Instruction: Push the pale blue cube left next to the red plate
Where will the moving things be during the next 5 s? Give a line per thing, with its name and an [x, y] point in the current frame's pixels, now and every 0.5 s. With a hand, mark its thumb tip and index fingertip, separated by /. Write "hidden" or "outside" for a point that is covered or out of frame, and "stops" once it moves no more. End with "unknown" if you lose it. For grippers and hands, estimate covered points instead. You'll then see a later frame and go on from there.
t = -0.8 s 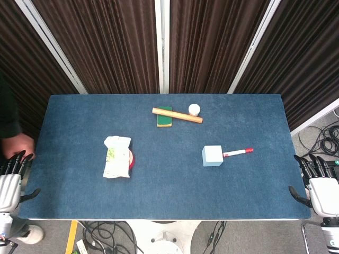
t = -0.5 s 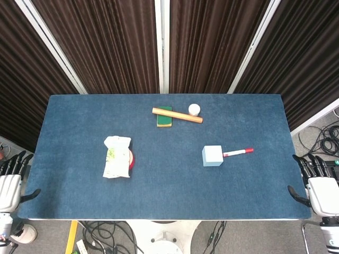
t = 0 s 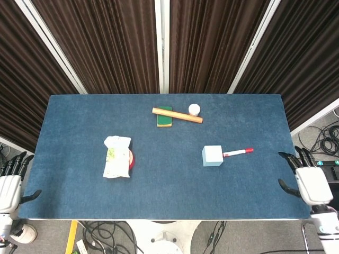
pale blue cube: [212, 156] [212, 156] [212, 156] [212, 156] [212, 156] [212, 156] [206, 156] [192, 157] [166, 160] [162, 162] [158, 163]
white marker with red cap: [238, 152] [238, 152] [238, 152] [238, 153] [238, 153] [241, 151] [234, 152] [217, 154] [190, 154] [195, 156] [184, 159]
left robot hand: [41, 190]/[33, 156] [37, 193]/[29, 158] [37, 195]/[28, 159] [36, 195]/[27, 160] [35, 196]/[26, 161] [36, 195]/[27, 161] [36, 196]/[26, 161] [35, 197]/[25, 162] [33, 199]/[24, 164] [36, 197]/[27, 162] [35, 197]/[26, 162]
right robot hand: [279, 179]/[279, 153] [251, 161]/[245, 140] [245, 158]/[239, 144] [244, 156]/[240, 147] [243, 156]/[240, 148] [247, 154]/[244, 146] [240, 155]/[237, 147] [222, 156]/[219, 149] [197, 156]/[192, 149] [202, 158]/[197, 151] [191, 160]/[186, 153]

